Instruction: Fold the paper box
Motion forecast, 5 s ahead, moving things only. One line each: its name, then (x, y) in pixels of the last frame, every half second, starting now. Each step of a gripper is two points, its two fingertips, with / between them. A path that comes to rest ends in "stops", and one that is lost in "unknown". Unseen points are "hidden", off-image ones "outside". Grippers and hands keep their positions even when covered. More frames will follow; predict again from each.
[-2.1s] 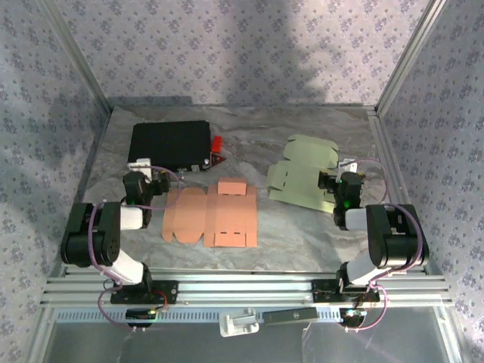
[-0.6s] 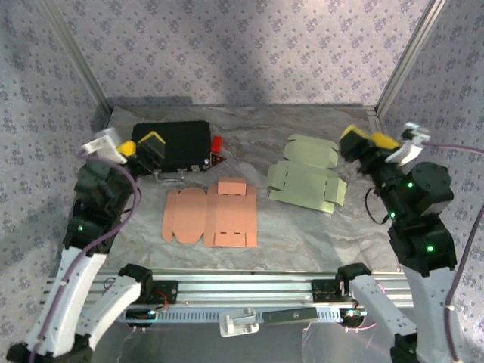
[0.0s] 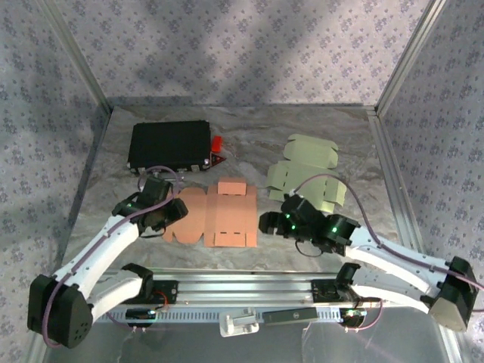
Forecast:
orange paper box: (211, 216) (211, 216) (212, 216) (213, 214) (215, 212) (216, 209) (216, 207) (236, 196) (282, 167) (271, 173) (263, 179)
robot's left gripper: (167, 219)/(182, 211) (164, 218)/(172, 211) (171, 210)/(176, 205) (175, 211)/(178, 209) (178, 210)/(181, 208) (180, 209)/(183, 207) (180, 209)/(183, 207) (180, 203)/(198, 197) (231, 196)/(256, 213) (247, 177)/(276, 196) (244, 160)/(265, 168)
robot's right gripper: (262, 223)/(283, 226) (259, 216)/(272, 223) (255, 215)/(267, 222) (252, 216)/(264, 222) (251, 215)/(262, 221) (241, 208)/(251, 213) (247, 202)/(250, 204) (254, 194)/(254, 195) (286, 159)/(286, 160) (292, 163)/(292, 163) (292, 166)/(292, 166)

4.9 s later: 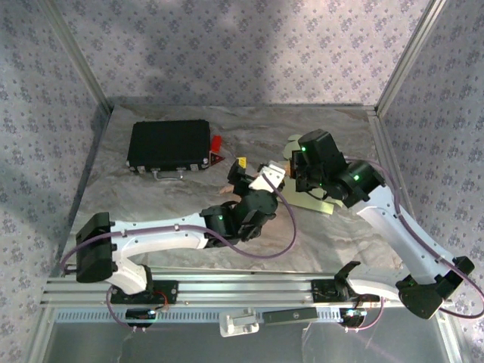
orange paper box: (262, 180) (265, 174) (261, 174) (256, 176) (252, 179) (252, 183) (251, 185) (251, 192) (250, 201) (249, 202) (245, 198)
robot's left gripper: (245, 160)/(271, 170) (238, 163)/(251, 168) (239, 169)/(239, 169) (216, 154)/(216, 154) (215, 181)/(215, 181) (216, 182)/(216, 182) (216, 183)/(216, 183) (213, 185)/(213, 185) (213, 176)/(227, 173) (233, 181)/(244, 175) (229, 186)/(240, 178)
robot's right gripper: (291, 165)/(291, 166) (293, 165)/(293, 166) (290, 149)/(291, 167) (297, 122)/(303, 153) (275, 147)/(287, 174) (253, 142)/(262, 166) (247, 139)/(252, 153) (248, 156)/(249, 156) (249, 169)/(249, 169) stops

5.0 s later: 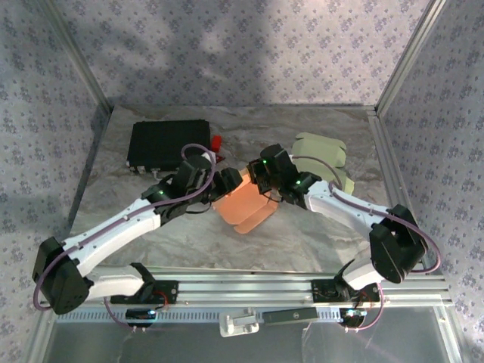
robot's left gripper: (230, 186)/(241, 178) (233, 183)/(240, 178) (186, 188)/(187, 185) (208, 196)/(209, 194) (221, 197)/(222, 195) (221, 198)/(221, 198) (186, 205)/(190, 200) (185, 210)/(188, 208) (190, 205)/(193, 204) (197, 209)/(204, 207) (193, 206)/(202, 205)
robot's right gripper: (248, 170)/(248, 170) (249, 169)/(249, 169) (257, 170)/(257, 171) (259, 170)/(259, 170) (261, 166)/(261, 166) (259, 169)/(259, 169) (251, 169)/(251, 169) (244, 174)/(244, 174) (236, 181)/(236, 181) (236, 179)/(236, 179) (231, 177)/(231, 177)

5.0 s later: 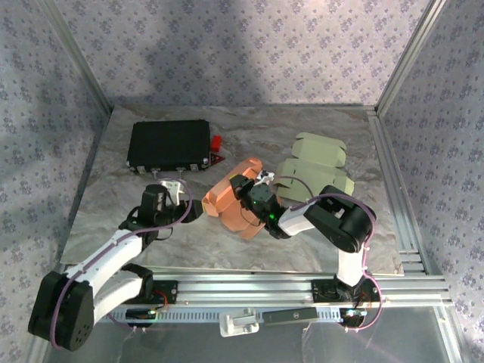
orange paper box: (238, 197) (239, 197) (240, 197) (240, 197) (241, 195) (242, 196) (242, 196) (241, 196) (240, 196) (240, 197) (237, 186)
robot's left gripper: (193, 206)/(203, 205) (201, 211)/(210, 212) (207, 210)/(215, 212) (211, 207)/(217, 208) (215, 206)/(219, 207) (216, 203)/(219, 204) (216, 200)/(218, 200) (217, 194)/(218, 194) (214, 194)/(220, 193) (215, 194)/(215, 194) (210, 185)/(210, 185)
robot's right gripper: (231, 177)/(231, 177) (232, 176)/(232, 176) (231, 177)/(231, 177) (231, 176)/(231, 176) (231, 176)/(231, 176) (232, 175)/(232, 175) (233, 176)/(233, 176) (235, 176)/(235, 176) (235, 176)/(235, 176) (235, 176)/(235, 176) (246, 166)/(247, 182)

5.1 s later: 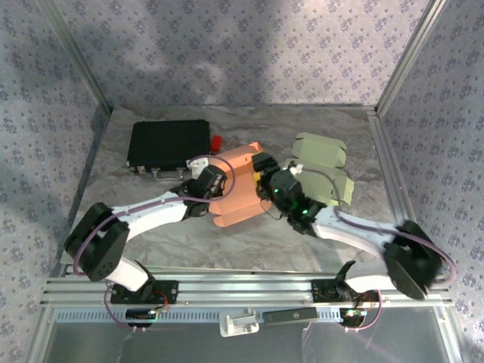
orange paper box: (237, 184) (237, 182) (237, 190) (237, 197) stops
robot's left gripper: (208, 181)/(209, 181) (208, 177)/(209, 177) (208, 190)/(209, 190) (212, 191)/(212, 191) (211, 192)/(211, 192) (211, 191)/(211, 191) stops
robot's right gripper: (253, 157)/(254, 174) (290, 156)/(302, 168) (266, 170)/(284, 177) (250, 160)/(270, 167) (251, 159)/(270, 166) (258, 192)/(272, 196) (259, 186)/(271, 193) (256, 186)/(266, 192) (246, 186)/(255, 191) (244, 186)/(256, 191) (257, 204)/(268, 208)

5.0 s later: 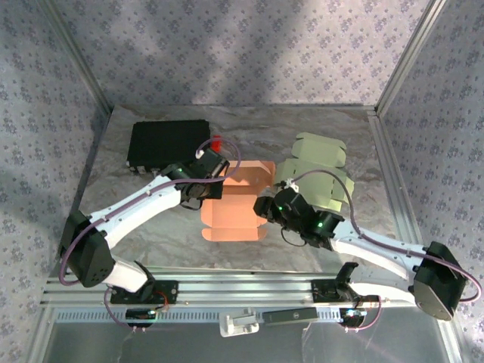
orange paper box: (237, 199) (236, 193) (235, 186) (235, 184) (233, 187) (232, 187) (232, 186) (231, 186) (233, 186) (236, 186) (237, 186)
robot's left gripper: (211, 188)/(212, 188) (211, 186)/(211, 186) (213, 170)/(213, 170) (217, 173)/(217, 173) (218, 176)/(218, 176) stops
robot's right gripper: (257, 204)/(268, 208) (256, 204)/(269, 208) (285, 166)/(293, 168) (276, 164)/(281, 162) (267, 169)/(272, 167) (262, 170)/(269, 167) (260, 172)/(268, 168) (258, 170)/(264, 167) (254, 168)/(262, 165) (257, 161)/(261, 160) (260, 158)/(263, 157)

